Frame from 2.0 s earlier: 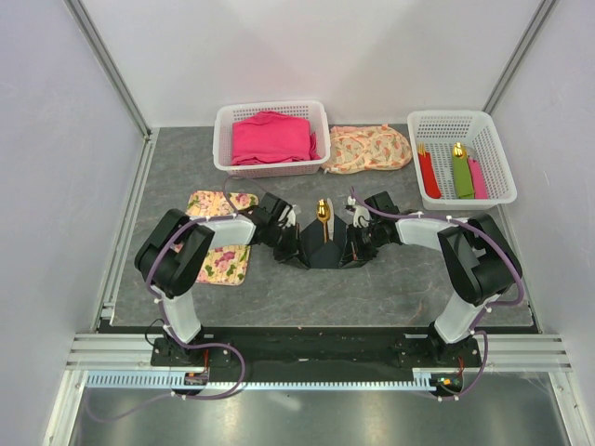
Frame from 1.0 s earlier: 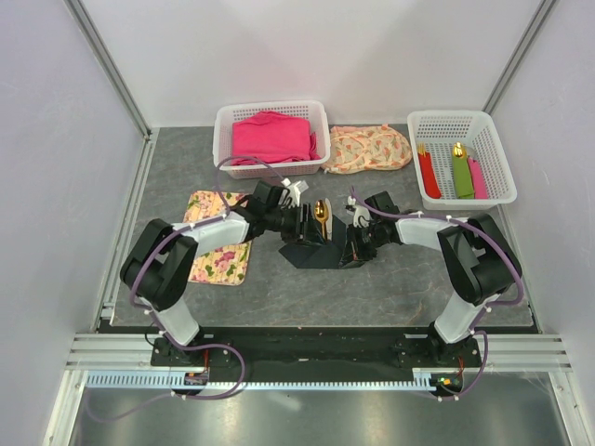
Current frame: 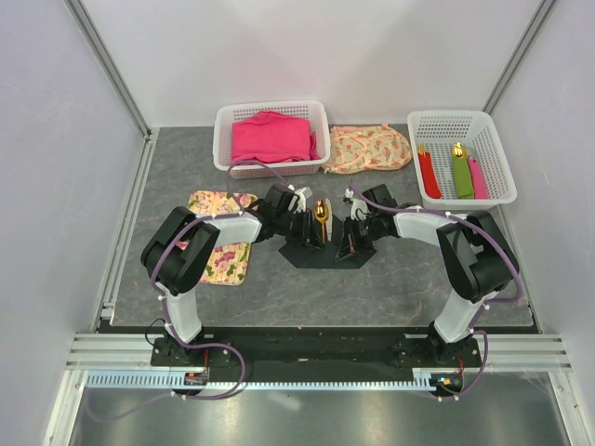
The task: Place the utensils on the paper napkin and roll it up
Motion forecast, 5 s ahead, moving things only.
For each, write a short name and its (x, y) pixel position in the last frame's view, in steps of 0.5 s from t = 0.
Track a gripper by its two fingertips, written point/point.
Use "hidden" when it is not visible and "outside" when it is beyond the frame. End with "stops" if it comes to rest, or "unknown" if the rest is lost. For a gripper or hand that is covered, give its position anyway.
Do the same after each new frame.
robot's left gripper: (320, 247)/(323, 246) (325, 244)/(327, 243) (331, 240)/(331, 240) (328, 246)/(328, 246) stops
robot's right gripper: (337, 258)/(337, 258) (336, 258)/(336, 258) (336, 257)/(336, 257) (336, 257)/(336, 257) (336, 254)/(336, 254) (337, 255)/(337, 255) (345, 238)/(361, 240) (358, 246)/(381, 248) (341, 242)/(357, 249) (336, 235)/(346, 246) (343, 243)/(355, 251)

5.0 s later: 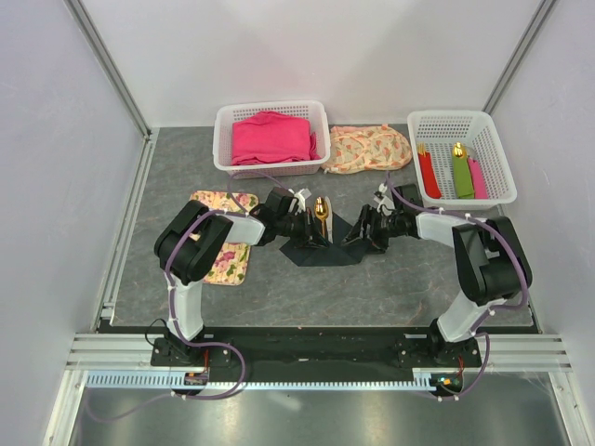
dark paper napkin: (324, 242) (322, 242) (317, 242) (317, 242) (317, 242) (318, 242) (317, 242) stops
robot's left gripper: (327, 245)/(327, 245) (327, 245)/(327, 245) (327, 245)/(327, 245) (327, 244)/(327, 244) (321, 243)/(321, 243) (315, 256)/(315, 256) (314, 260)/(314, 260) (314, 260)/(314, 260) (314, 260)/(314, 260) (314, 259)/(314, 259) (298, 244)/(302, 242)
robot's right gripper: (343, 243)/(354, 251) (352, 245)/(353, 246) (337, 244)/(337, 244) (332, 248)/(332, 248) (334, 249)/(334, 249) (333, 248)/(333, 248) (327, 247)/(327, 247) (320, 245)/(320, 245) (315, 247)/(315, 247) (315, 250)/(315, 250) (312, 249)/(317, 252)

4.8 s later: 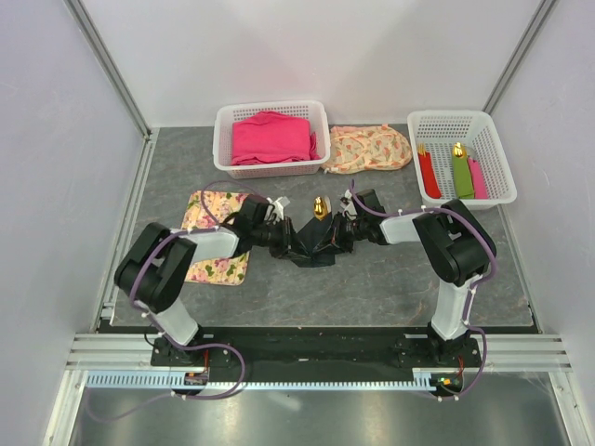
robot's left gripper: (308, 256)/(309, 255) (293, 232)/(300, 228) (310, 217)/(314, 215) (319, 229)/(321, 228) (315, 233)/(316, 233) (311, 236)/(311, 236) (311, 236)/(311, 236) (310, 232)/(310, 232) (311, 239)/(313, 239) (309, 254)/(309, 253) (308, 255)/(308, 255)
robot's right gripper: (315, 251)/(315, 251) (307, 244)/(317, 252) (304, 242)/(316, 252) (304, 242)/(316, 252) (303, 240)/(317, 251) (308, 239)/(318, 245) (319, 241)/(319, 241) (317, 252)/(317, 252) (315, 252)/(315, 252) (317, 255)/(317, 255) (315, 238)/(315, 238)

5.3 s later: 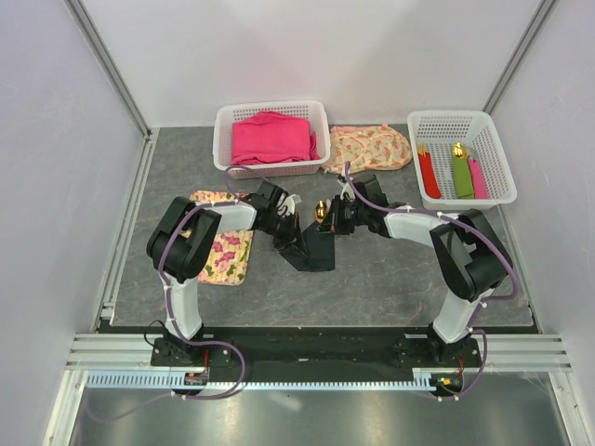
robot's left gripper: (308, 255)/(308, 255) (307, 251)/(308, 251) (321, 248)/(323, 247) (314, 260)/(314, 260) (314, 260)/(314, 260) (310, 257)/(313, 256) (314, 260)/(315, 259) (313, 262)/(313, 262) (313, 262)/(313, 262) (306, 258)/(312, 256) (270, 249)/(289, 241)
robot's right gripper: (317, 231)/(317, 231) (320, 242)/(320, 242) (318, 242)/(318, 242) (317, 242)/(317, 242) (318, 240)/(318, 240) (316, 247)/(316, 247) (314, 248)/(314, 248) (313, 241)/(316, 241) (318, 245)/(318, 245) (315, 246)/(315, 246) (313, 248)/(313, 248)

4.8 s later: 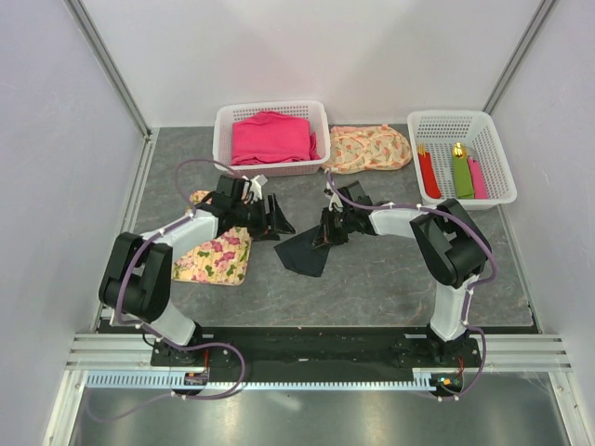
robot's left gripper: (280, 238)/(294, 232) (272, 250)/(291, 242) (295, 255)/(311, 248) (297, 252)/(313, 244) (305, 244)/(318, 236) (298, 246)/(309, 241) (290, 251)/(300, 246) (289, 252)/(291, 251) (309, 251)/(309, 251) (315, 257)/(315, 257) (310, 261)/(310, 261)

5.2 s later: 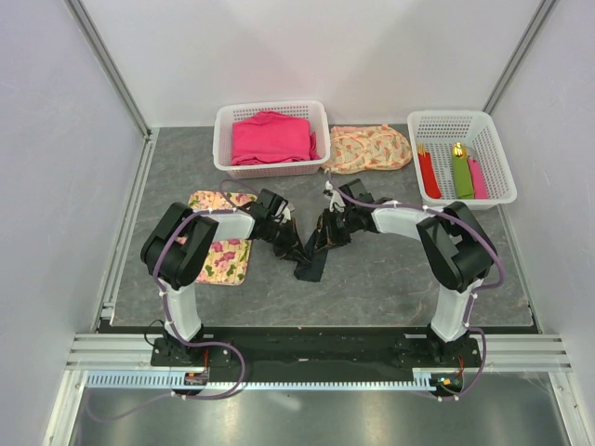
robot's left gripper: (309, 260)/(309, 260) (309, 260)/(309, 260) (309, 260)/(309, 260) (309, 260)/(309, 260) (314, 255)/(314, 255) (325, 254)/(325, 254) (329, 253)/(329, 253) (334, 250)/(334, 250) (332, 256)/(333, 255) (330, 258)/(340, 250) (331, 258)/(340, 250)
robot's right gripper: (316, 249)/(316, 249) (326, 236)/(326, 236) (323, 242)/(323, 242) (323, 244)/(323, 244) (322, 244)/(322, 244) (322, 244)/(322, 244) (321, 245)/(321, 245) (322, 244)/(322, 244) (321, 244)/(321, 244) (326, 230)/(335, 235) (328, 237)/(340, 244)

